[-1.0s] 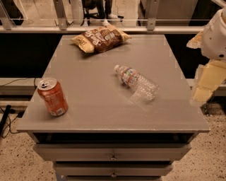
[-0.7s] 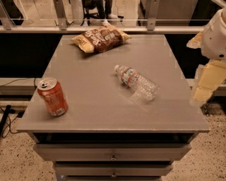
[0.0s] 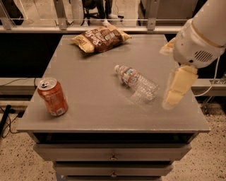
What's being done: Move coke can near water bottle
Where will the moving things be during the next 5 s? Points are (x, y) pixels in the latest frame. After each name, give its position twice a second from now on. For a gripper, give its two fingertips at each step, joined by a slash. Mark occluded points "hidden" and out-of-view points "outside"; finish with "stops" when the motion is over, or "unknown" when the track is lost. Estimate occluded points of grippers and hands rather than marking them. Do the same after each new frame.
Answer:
red coke can: (53, 97) (53, 97) (53, 97) (53, 97) (53, 97) (53, 97) (53, 97) (55, 95) (62, 89) (88, 66) (119, 39)
robot gripper with yellow fingers: (167, 107)/(161, 52) (136, 113)/(129, 59) (121, 112)/(118, 60) (99, 113)/(99, 64) (75, 117)/(79, 72) (62, 119)/(67, 75) (48, 120)/(54, 75) (42, 112)/(50, 76) (47, 97)/(59, 72) (73, 73)/(86, 48) (103, 45)/(119, 18)

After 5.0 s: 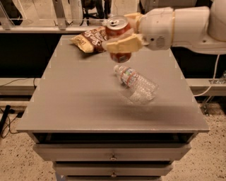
red coke can: (119, 39) (126, 35) (142, 36) (159, 37) (162, 44) (159, 54) (157, 61) (155, 65) (156, 68) stops
robot gripper with yellow fingers: (103, 45)/(119, 18) (111, 41)/(127, 14) (128, 41)/(144, 17) (145, 41)/(160, 20) (149, 47)/(164, 29) (147, 55)/(162, 39) (145, 62)/(160, 47) (143, 66)/(159, 51) (141, 74)/(157, 51) (147, 75)/(168, 45) (157, 69)/(178, 35)

